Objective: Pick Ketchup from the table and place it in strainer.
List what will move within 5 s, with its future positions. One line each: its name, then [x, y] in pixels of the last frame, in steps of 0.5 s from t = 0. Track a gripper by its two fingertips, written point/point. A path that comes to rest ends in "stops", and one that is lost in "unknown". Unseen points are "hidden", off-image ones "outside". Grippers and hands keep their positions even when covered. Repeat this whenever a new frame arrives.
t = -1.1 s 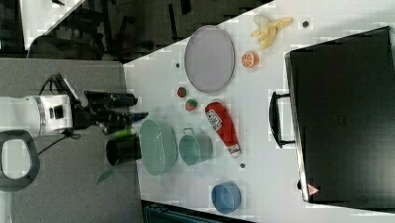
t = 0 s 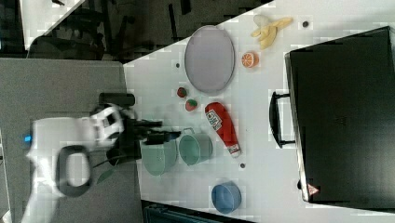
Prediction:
red ketchup bottle: [223, 128] [223, 128] [223, 128] [217, 126] [208, 123] [198, 120] [176, 127] [154, 134] [131, 142] [142, 142] [149, 144]
black robot gripper: [180, 134]/[162, 124] [201, 126]/[188, 120] [220, 120]/[210, 117] [221, 121]/[211, 118] [216, 124]/[205, 121] [210, 127]/[199, 124] [188, 134]/[177, 132] [165, 142]/[156, 139] [143, 150]/[134, 147] [151, 151]/[141, 148] [149, 144]/[137, 140]

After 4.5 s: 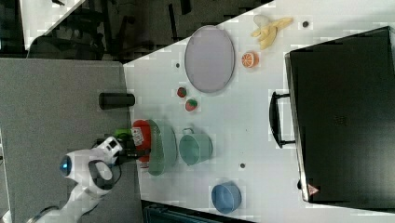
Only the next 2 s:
red ketchup bottle: [142, 142] [149, 144] [155, 146] stops
black robot gripper: [151, 152]/[141, 148] [149, 144]/[137, 141] [148, 136]/[133, 133] [149, 140]/[134, 129] [153, 150]/[139, 127]

